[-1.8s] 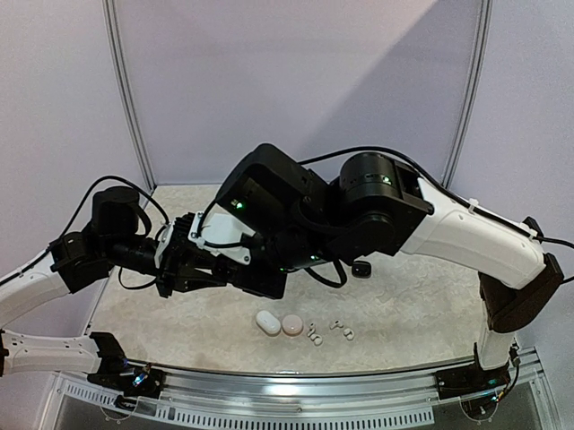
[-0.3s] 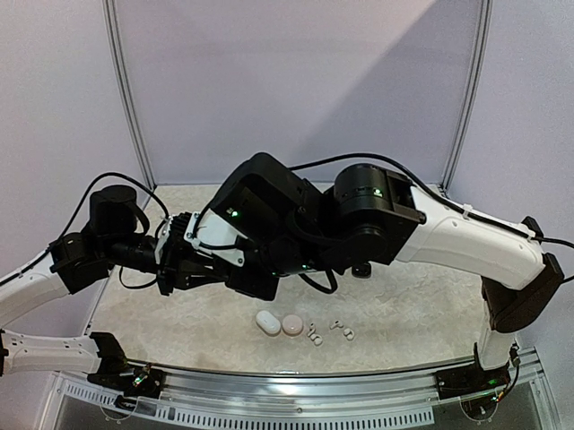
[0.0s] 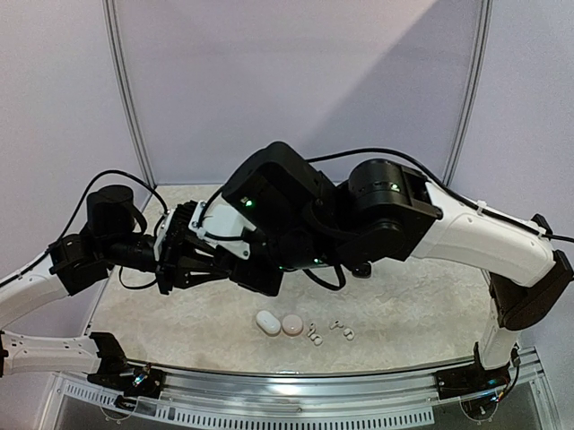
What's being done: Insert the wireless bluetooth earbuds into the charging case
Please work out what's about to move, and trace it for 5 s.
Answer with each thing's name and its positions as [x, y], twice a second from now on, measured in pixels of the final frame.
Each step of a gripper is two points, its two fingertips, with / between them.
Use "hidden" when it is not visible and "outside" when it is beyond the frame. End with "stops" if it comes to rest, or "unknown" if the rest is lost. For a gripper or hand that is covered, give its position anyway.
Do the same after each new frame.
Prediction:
black oval charging case: hidden [234, 257] [234, 260] [231, 248] [228, 236] [224, 232] [284, 220] [301, 254] [304, 266] stops
robot's left gripper: [228, 262]/[226, 272] [226, 258]/[225, 270] [224, 258]/[224, 269] [229, 245]/[227, 253] [226, 232]/[223, 238] [222, 233]/[218, 239] [212, 222]/[225, 228] [194, 253]/[217, 257] [189, 251]/[213, 256] [188, 249]/[212, 255] [187, 251]/[210, 263]
robot's right gripper: [224, 264]/[231, 246] [264, 193]/[277, 184] [226, 249]/[235, 240] [256, 260]/[289, 225] [224, 251]/[244, 229] [222, 234]/[228, 226] [279, 213]/[287, 212] [300, 251]/[307, 253] [303, 260]/[314, 264] [309, 235]/[330, 235] [275, 305]/[293, 278]

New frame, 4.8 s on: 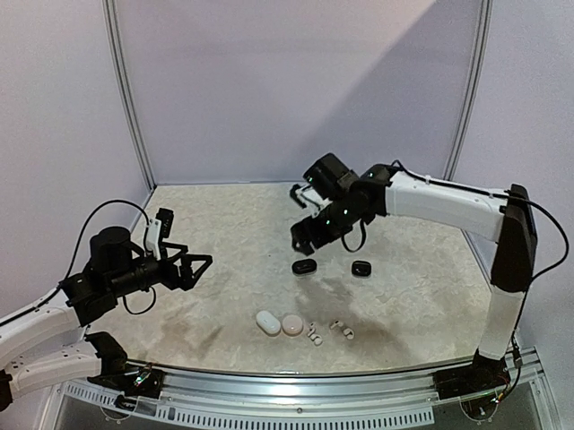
round pink charging case: [292, 324] [292, 324] [292, 324] [292, 324] hidden hidden [239, 233] [236, 231] [222, 207] [212, 188] [208, 183]
robot's left gripper: [186, 248]/[210, 258] [185, 248]/[207, 261] [183, 246]/[205, 258] [182, 246]/[204, 257] [186, 246]/[203, 255] [209, 209]/[212, 221] [230, 221]/[228, 228] [231, 232]/[230, 234] [207, 194]/[206, 198] [208, 185]/[207, 189] [206, 183]/[205, 185]
robot's right gripper: [294, 249]/[320, 235] [277, 318]/[293, 285] [290, 334]/[301, 302] [288, 332]/[294, 316] [291, 313]/[296, 294] [248, 244]/[254, 218] [233, 246]/[236, 219] [231, 244]/[233, 217] [238, 247]/[259, 209] [226, 189]/[242, 182] [213, 188]/[218, 186]

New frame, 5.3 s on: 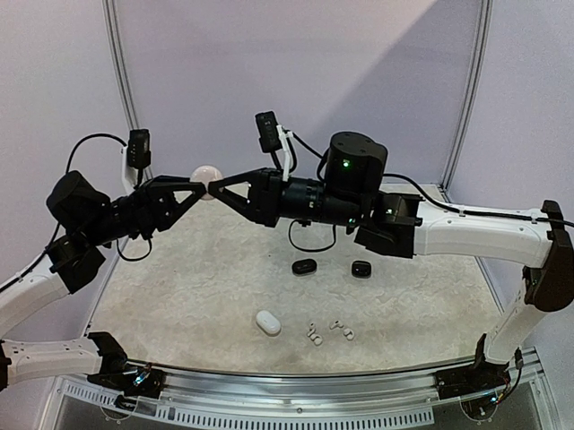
round pink charging case: [206, 182] [226, 216] [236, 251] [239, 246] [224, 237] [211, 229] [185, 197] [168, 184] [168, 184] [162, 177] [186, 185]
robot's left gripper: [204, 182]/[202, 185] [206, 219]/[201, 257] [218, 246]/[210, 272] [227, 240]/[223, 261] [228, 242]/[227, 251] [216, 236]/[214, 244] [188, 195]/[186, 199] [175, 184]/[171, 186] [175, 184]/[171, 186] [171, 177]/[166, 179] [179, 197]/[170, 223]
robot's right gripper: [211, 189]/[216, 187] [241, 221]/[246, 212] [241, 254]/[242, 242] [243, 253]/[245, 241] [230, 247]/[232, 235] [244, 255]/[257, 219] [210, 203]/[231, 186] [182, 182]/[197, 177] [170, 177]/[180, 174] [165, 171]/[171, 170] [190, 181]/[196, 177]

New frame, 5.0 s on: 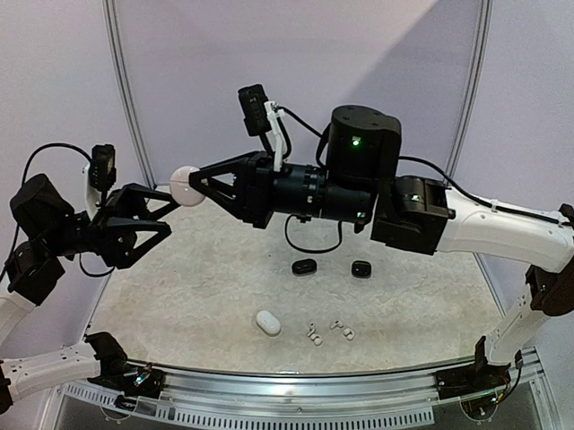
round pink charging case: [188, 185] [195, 189] [191, 199] [191, 202] [190, 202] [191, 208] [192, 215] [193, 222] [200, 236] [207, 252] [208, 265]
robot's left gripper: [178, 199]/[169, 225] [192, 198]/[180, 223] [196, 205]/[187, 223] [194, 209]/[188, 221] [191, 211]/[188, 218] [193, 211]/[187, 223] [193, 212]/[189, 221] [193, 224]/[190, 234] [195, 239]/[192, 250] [211, 261]/[209, 269] [218, 267]/[218, 274]
robot's right gripper: [192, 179]/[198, 175] [197, 194]/[202, 185] [194, 200]/[198, 189] [194, 200]/[199, 190] [194, 198]/[199, 188] [193, 200]/[198, 189] [192, 200]/[197, 189] [191, 214]/[204, 190] [197, 208]/[211, 190] [219, 182]/[236, 169] [334, 226]/[349, 228]

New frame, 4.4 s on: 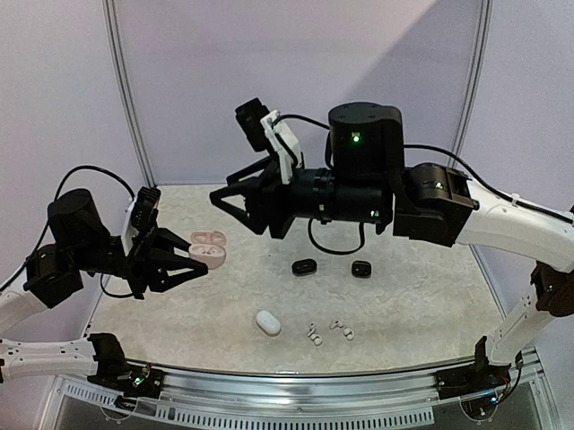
round pink charging case: [207, 251] [208, 264] [208, 276] [209, 289] [208, 290] stops
pale stemmed earbud: [336, 324] [336, 324] [336, 324] [336, 324] [336, 324] [337, 324] [340, 322] [340, 313] [335, 310] stops
robot's left gripper: [208, 258]/[206, 267] [218, 266]/[217, 273] [215, 290]/[215, 299] [212, 294]/[212, 304] stops
robot's right gripper: [213, 196]/[230, 181] [326, 204]/[341, 207] [342, 281]/[358, 283] [339, 297]/[354, 299] [343, 312]/[347, 312] [342, 321]/[344, 321] [338, 322]/[342, 322] [337, 313]/[344, 314] [329, 297]/[337, 296] [329, 303]/[336, 303] [327, 308]/[329, 308]

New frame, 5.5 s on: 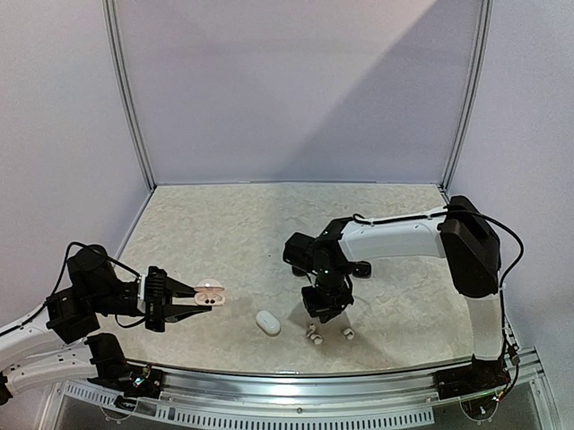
robot's right gripper: [322, 322]/[324, 321] [314, 312]/[321, 312] [330, 295]/[350, 300] [338, 304]/[346, 306] [340, 310]/[345, 311] [335, 310]/[340, 311] [331, 309]/[338, 310] [331, 307]/[338, 309] [337, 307]/[343, 308] [332, 309]/[339, 310] [327, 306]/[333, 308]

